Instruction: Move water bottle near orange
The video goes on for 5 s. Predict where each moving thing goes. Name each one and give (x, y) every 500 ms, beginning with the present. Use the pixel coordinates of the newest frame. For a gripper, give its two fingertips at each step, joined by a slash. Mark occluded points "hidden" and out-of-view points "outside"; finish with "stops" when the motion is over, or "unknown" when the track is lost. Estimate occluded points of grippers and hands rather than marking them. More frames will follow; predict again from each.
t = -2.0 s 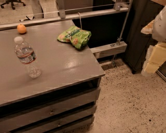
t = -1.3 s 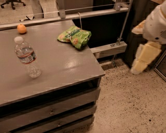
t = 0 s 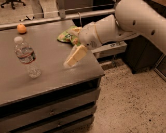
robot gripper with yellow fingers: (66, 66)/(68, 31) (51, 67)/(55, 34) (39, 69)/(44, 36) (30, 64)/(36, 41) (25, 60)/(29, 47) (27, 61)/(31, 49) (28, 62)/(32, 50) (29, 65)/(35, 48) (31, 75)/(41, 44) (26, 73)/(36, 41) (19, 69)/(28, 43)

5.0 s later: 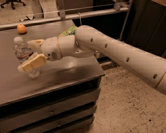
clear plastic water bottle: (27, 58) (28, 57) (30, 56) (32, 55) (34, 54) (36, 44) (38, 33) (34, 24) (29, 14) (26, 9) (27, 10)
robot gripper with yellow fingers: (19, 69)/(28, 43) (20, 62)/(29, 45) (22, 59)/(31, 45) (25, 58)/(33, 44) (27, 57)/(35, 43) (30, 46)/(38, 33) (33, 36)/(41, 23) (29, 26)/(36, 15) (23, 16)/(31, 8) (20, 10)/(27, 4) (20, 11)/(28, 4)

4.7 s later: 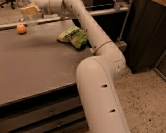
clear plastic water bottle: (27, 9) (27, 11) (27, 14) (27, 17) (27, 20) stops
robot gripper with yellow fingers: (20, 10)/(27, 4) (20, 12)/(29, 4) (20, 15)/(29, 6) (20, 17)/(29, 10) (20, 20)/(29, 13) (20, 20)/(29, 13) (21, 19)/(30, 12) (21, 19)/(31, 12) (23, 21)/(32, 12) (25, 24)/(33, 12) (35, 22)/(42, 7)

